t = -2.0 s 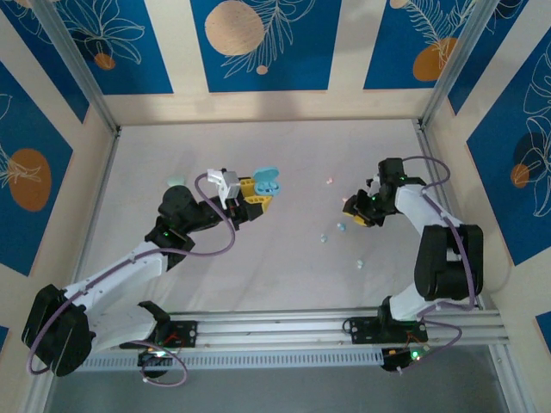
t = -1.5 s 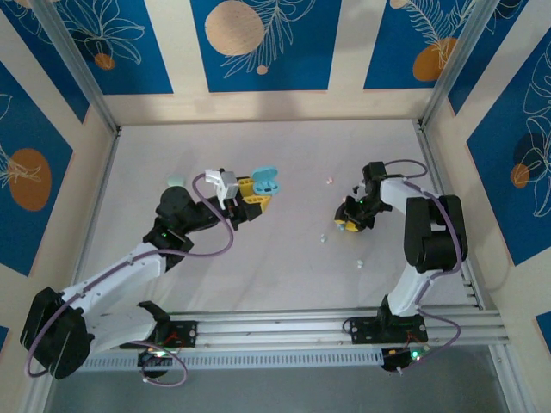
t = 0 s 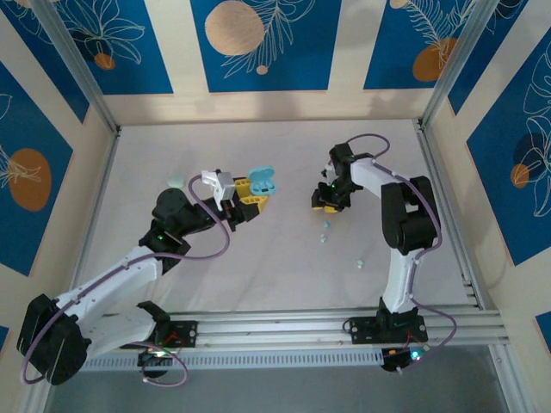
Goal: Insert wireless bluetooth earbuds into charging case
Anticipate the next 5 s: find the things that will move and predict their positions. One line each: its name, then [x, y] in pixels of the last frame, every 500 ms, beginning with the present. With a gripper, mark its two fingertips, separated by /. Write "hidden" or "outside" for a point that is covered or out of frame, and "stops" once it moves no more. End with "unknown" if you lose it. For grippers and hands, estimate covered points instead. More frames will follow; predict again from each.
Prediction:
blue earbud: [326, 225] [326, 225] [326, 229] [326, 228] [324, 228] [322, 229] [319, 232] [314, 236] [313, 237] [313, 237] [311, 228]
robot's right gripper: [321, 206]/[331, 207] [322, 213]/[331, 214] [326, 227]/[335, 228] [330, 220]/[338, 221] [325, 221]/[333, 223] [322, 224]/[330, 225] [318, 227]/[326, 229] [314, 231]/[322, 232] [315, 226]/[323, 227] [313, 229]/[321, 227] [313, 231]/[320, 229]

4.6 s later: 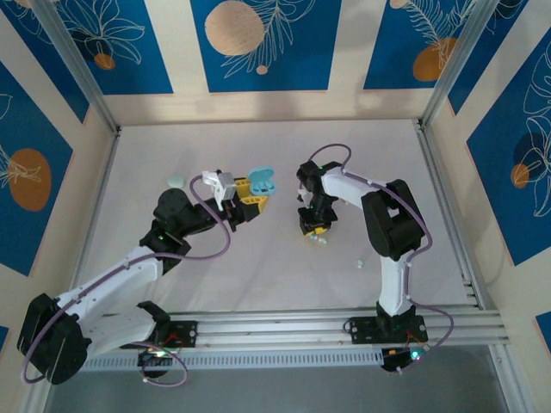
blue earbud: [313, 237] [311, 226] [308, 216] [297, 197] [278, 189] [264, 189] stops
robot's right gripper: [313, 230]/[321, 228] [314, 230]/[320, 229] [310, 219]/[314, 218] [297, 184]/[300, 185] [278, 177]/[281, 178] [264, 177]/[268, 178] stops

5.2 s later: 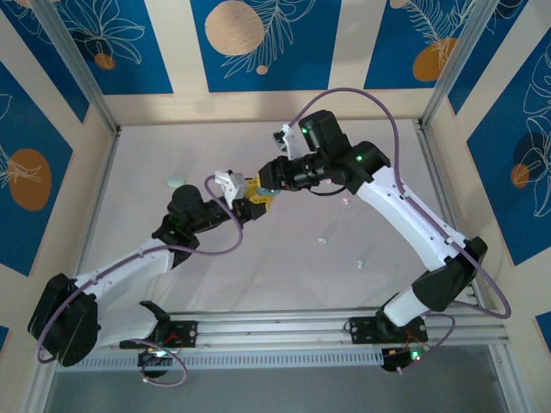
blue charging case: [269, 183] [268, 183] [268, 183] [267, 182] [267, 182] [267, 184] [268, 185] [267, 186] [272, 184] [289, 180] [284, 188]
robot's left gripper: [266, 186]/[272, 195] [266, 185]/[272, 195] [266, 183]/[271, 193] [265, 183]/[270, 193] [264, 185]/[270, 195] [265, 185]/[270, 195] [265, 184]/[271, 194] [265, 183]/[271, 193] [262, 180]/[274, 201] [237, 179]/[257, 197] [223, 184]/[244, 194]
robot's right gripper: [261, 174]/[269, 175] [262, 173]/[270, 174] [264, 170]/[272, 170] [276, 158]/[283, 159] [273, 144]/[283, 147] [269, 167]/[280, 168] [269, 175]/[277, 182] [268, 180]/[271, 185] [274, 176]/[276, 181] [294, 180]/[298, 184] [287, 185]/[292, 189]

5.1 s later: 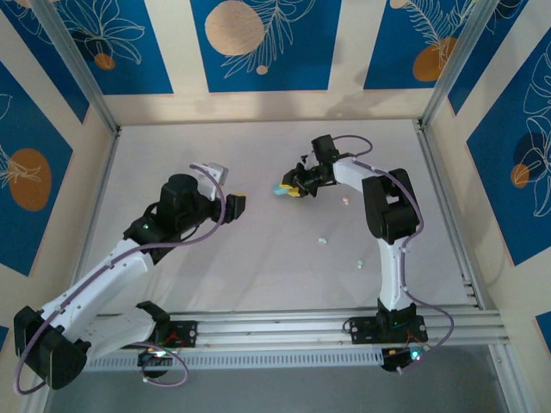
pink charging case: hidden hidden hidden hidden [158, 250] [158, 250] [164, 249] [197, 245] [251, 249] [259, 250] [258, 248]
robot's left gripper: [219, 187]/[241, 195] [209, 189]/[232, 194] [200, 194]/[224, 195] [150, 240]/[176, 227] [147, 260]/[167, 243] [150, 258]/[163, 243] [151, 256]/[161, 246] [194, 249]/[205, 240] [247, 251]/[258, 243] [252, 253]/[268, 242] [207, 231]/[230, 215]
robot's right gripper: [286, 184]/[290, 188] [286, 190]/[293, 195] [291, 187]/[305, 195] [294, 181]/[310, 186] [294, 190]/[310, 195] [295, 196]/[312, 201] [295, 196]/[312, 201] [297, 197]/[313, 203] [314, 197]/[331, 204] [316, 203]/[332, 210] [280, 221]/[295, 217]

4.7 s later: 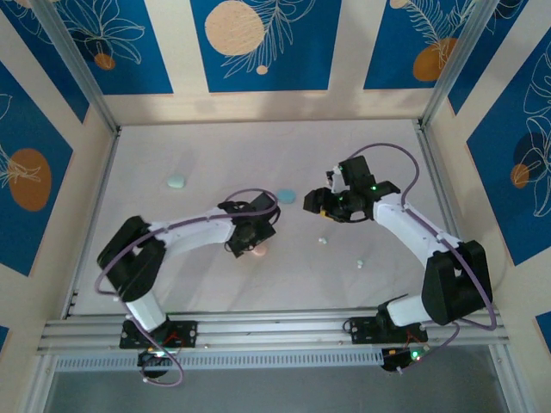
pink charging case: [258, 250] [257, 247] [257, 247] [257, 247] [260, 239] [270, 215] [274, 207] [276, 202] [276, 199] [276, 197] [277, 195]
robot's left gripper: [242, 246]/[264, 233] [181, 231]/[205, 215] [175, 224]/[203, 212] [178, 225]/[207, 214] [206, 216]/[228, 213] [249, 199]/[261, 198] [266, 203]/[273, 203] [271, 197]/[274, 195] [273, 193]/[275, 190] stops
robot's right gripper: [309, 203]/[325, 208] [266, 246]/[279, 233] [260, 250]/[270, 235] [258, 248]/[265, 237] [262, 231]/[266, 221] [272, 214]/[275, 202] [273, 207]/[277, 195] [280, 201]/[287, 184] [282, 200]/[287, 183] [279, 197]/[284, 181] [279, 195]/[283, 183]

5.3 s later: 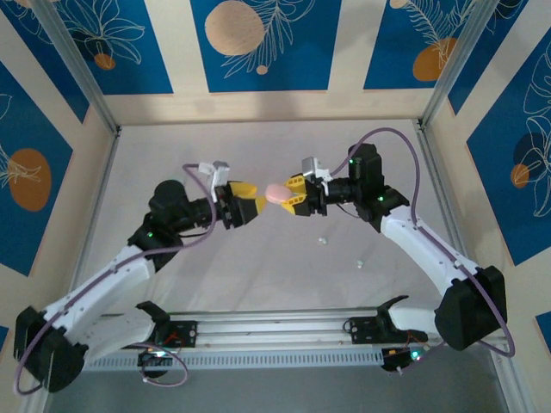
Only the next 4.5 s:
pink charging case: [278, 194] [277, 204] [276, 201] [275, 199] [275, 197] [275, 195] [277, 193] [275, 191] [270, 187] [266, 184]
robot's left gripper: [256, 189]/[265, 198] [264, 196]/[271, 214] [271, 196]/[276, 215] [272, 194]/[276, 211] [274, 196]/[276, 207] [273, 196]/[276, 205] [272, 195]/[275, 203] [273, 194]/[276, 203] [267, 190]/[271, 198] [265, 188]/[269, 196]
robot's right gripper: [282, 195]/[283, 184] [280, 204]/[279, 194] [278, 199]/[278, 189] [278, 198]/[278, 188] [278, 199]/[278, 188] [279, 198]/[279, 184] [282, 190]/[284, 177] [281, 174]/[288, 163] [333, 143]/[347, 143] [351, 185]/[360, 189]

